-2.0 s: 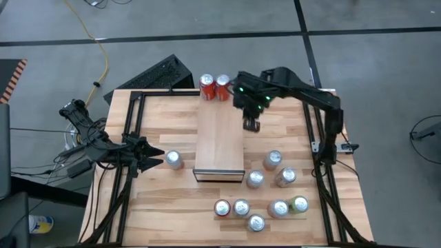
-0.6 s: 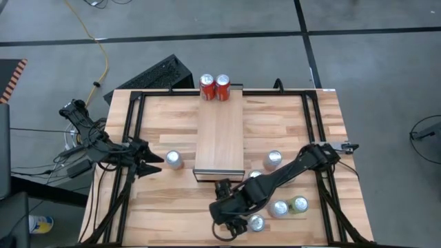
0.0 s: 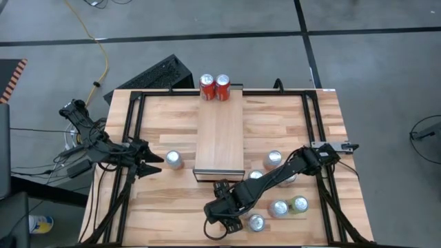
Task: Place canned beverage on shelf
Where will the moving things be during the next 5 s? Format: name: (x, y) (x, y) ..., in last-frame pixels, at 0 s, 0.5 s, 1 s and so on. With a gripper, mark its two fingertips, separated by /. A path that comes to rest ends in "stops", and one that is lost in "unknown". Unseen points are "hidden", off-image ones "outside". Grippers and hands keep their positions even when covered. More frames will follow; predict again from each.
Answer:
red soda can: hidden hidden hidden (223, 181) (233, 119) (242, 91) (244, 89) (240, 91) stops
robot's left gripper: (165, 161)/(162, 170) (165, 160)/(162, 169) (165, 160)/(163, 168) (165, 159)/(163, 168) (165, 153)/(164, 161) (164, 146)/(165, 155) stops
robot's right gripper: (224, 218)/(218, 200) (223, 215)/(219, 201) (224, 212)/(221, 200) (226, 185)/(224, 172) (236, 121)/(235, 108) (244, 93)/(241, 82) (248, 95)/(244, 85) (243, 97)/(239, 87) (241, 98)/(236, 89) (240, 97)/(235, 86) (238, 96)/(234, 84)

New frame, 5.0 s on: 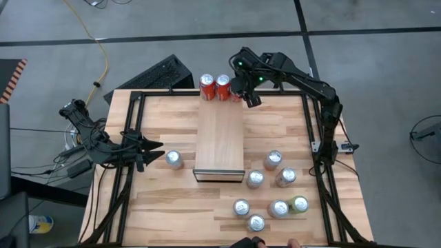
robot's left gripper: (164, 144)/(165, 152) (164, 144)/(165, 152) (164, 144)/(165, 151) (164, 144)/(165, 151) (164, 143)/(165, 151) (161, 137)/(163, 143) (158, 130)/(160, 134) stops
robot's right gripper: (238, 96)/(234, 84) (237, 97)/(233, 84) (237, 96)/(233, 82) (239, 97)/(238, 81) (238, 109)/(238, 108) (237, 109)/(237, 109) (243, 98)/(243, 98) (241, 98)/(241, 98) (241, 96)/(241, 96) (238, 99)/(238, 99) (237, 99)/(237, 99)

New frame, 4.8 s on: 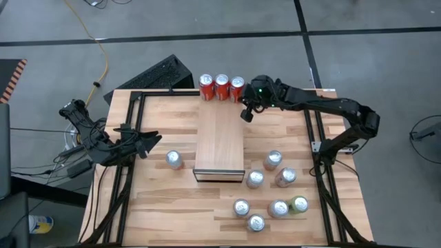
robot's right gripper: (238, 99)/(238, 99) (236, 98)/(236, 98) (236, 98)/(236, 98) (235, 97)/(235, 97) (234, 95)/(234, 95) (233, 94)/(233, 94) (237, 104)/(237, 104) (239, 97)/(239, 97) (243, 101)/(243, 101) (270, 134)/(272, 130) (273, 162)/(280, 146)

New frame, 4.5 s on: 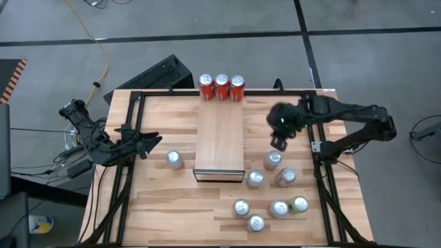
silver soda can: (285, 178) (285, 178) (285, 178) (285, 178) (285, 178) (285, 178) (285, 178) hidden (269, 134) (248, 119) (232, 115)
robot's right gripper: (270, 134)/(272, 130) (273, 162)/(280, 146) (273, 162)/(278, 146) (292, 178)/(299, 163) (288, 178)/(293, 162) (286, 183)/(290, 166) (285, 185)/(288, 170) (287, 184)/(289, 172) (273, 146)/(276, 133) (252, 123)/(251, 109) (233, 118)/(230, 106)

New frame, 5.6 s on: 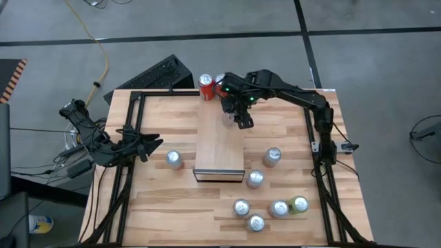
robot's right gripper: (234, 120)/(230, 106) (231, 119)/(227, 105) (231, 119)/(229, 104) (231, 119)/(229, 105) (231, 119)/(229, 105) (230, 119)/(227, 102) (227, 115)/(225, 97) (248, 116)/(250, 107) (237, 120)/(237, 120) (233, 122)/(233, 122) (228, 119)/(228, 119)

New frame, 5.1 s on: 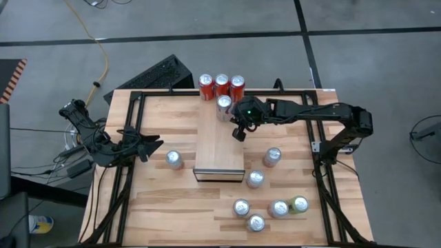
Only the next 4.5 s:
silver soda can: (224, 109) (224, 108) (218, 107) (217, 106) (214, 104) (212, 103) (210, 102) stops
robot's right gripper: (230, 120)/(230, 120) (232, 111)/(232, 111) (227, 106)/(227, 106) (225, 107)/(225, 107) (221, 106)/(221, 106) (221, 103)/(221, 103) (219, 102)/(219, 102) (220, 99)/(220, 99) (218, 100)/(218, 100) (218, 112)/(218, 112)

